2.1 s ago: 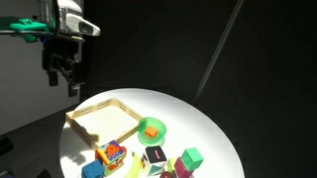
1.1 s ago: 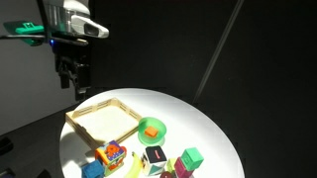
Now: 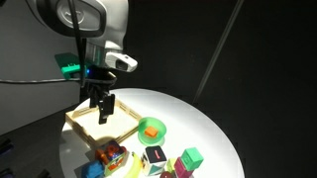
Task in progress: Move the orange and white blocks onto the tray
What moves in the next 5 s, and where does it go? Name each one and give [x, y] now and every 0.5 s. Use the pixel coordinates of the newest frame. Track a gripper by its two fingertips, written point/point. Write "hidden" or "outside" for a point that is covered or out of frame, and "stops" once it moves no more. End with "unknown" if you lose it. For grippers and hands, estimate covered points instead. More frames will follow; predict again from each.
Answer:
gripper: [101, 124]/[92, 109] [111, 135]/[101, 121] [114, 148]/[103, 133] [114, 150]/[103, 135] [114, 149]/[103, 133] [114, 150]/[103, 135] [113, 156]/[102, 140] [115, 158]/[103, 143] [116, 161]/[105, 146] [115, 160]/[108, 151] [114, 161]/[109, 154]

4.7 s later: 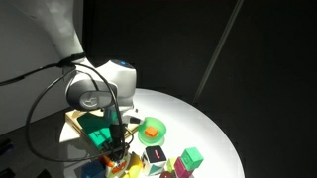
orange multicolored soft block: [114, 161] [114, 160] [115, 150] [115, 137] [114, 129] [113, 124] [113, 118] stops
gripper: [115, 160]/[109, 153] [114, 158]/[110, 152] [116, 147]/[112, 142] [116, 133]/[113, 130] [115, 120]/[112, 117] [115, 114]/[112, 111] [115, 113]/[112, 111] [115, 113]/[112, 111] [114, 114]/[111, 112] [116, 114]/[111, 110] [120, 114]/[111, 107]

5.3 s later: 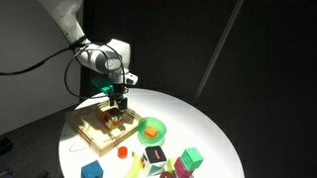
gripper: [120, 115]/[112, 107] [123, 114]/[116, 105] [120, 112]/[114, 102] [120, 116]/[115, 105] [126, 124]/[120, 111] [132, 135]/[126, 120] [142, 145]/[132, 128] [147, 147]/[138, 129] [152, 148]/[143, 132] [157, 154]/[148, 138] [160, 159]/[151, 143]

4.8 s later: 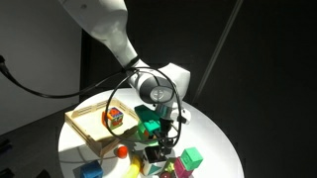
white and black soft block: [154, 161] [154, 161] [154, 161] [154, 161] [154, 161] [154, 160] [153, 155] [152, 148] [146, 136] [138, 127] [133, 121]
gripper: [159, 158]/[150, 142] [160, 160]/[152, 144] [159, 162]/[152, 146] [157, 165]/[151, 148] [156, 163]/[152, 152] [155, 159]/[153, 154] [155, 153]/[153, 150] [154, 146]/[152, 143] [147, 134]/[145, 131] [140, 124]/[137, 122] [135, 118]/[133, 116]

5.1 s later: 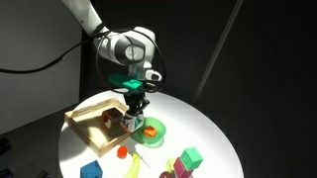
white and black soft block: [132, 121] [128, 116] [122, 113] [117, 110] stops
gripper: [135, 117]/[132, 116] [131, 113]/[129, 112] [124, 110]/[122, 109] [119, 107]/[117, 106] [117, 106]/[115, 105] [115, 105]/[113, 104] [116, 106]/[113, 105] [115, 106]/[113, 105] [116, 106]/[114, 105] [117, 106]/[114, 105] [121, 107]/[111, 102]

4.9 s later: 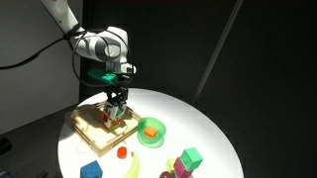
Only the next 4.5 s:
gripper: [121, 107]/[111, 102] [122, 107]/[110, 101] [122, 106]/[111, 100] [123, 102]/[111, 96] [122, 99]/[111, 93] [117, 99]/[110, 92] [112, 102]/[106, 93] [103, 98]/[94, 89] [91, 91]/[77, 81] [78, 83]/[64, 73]

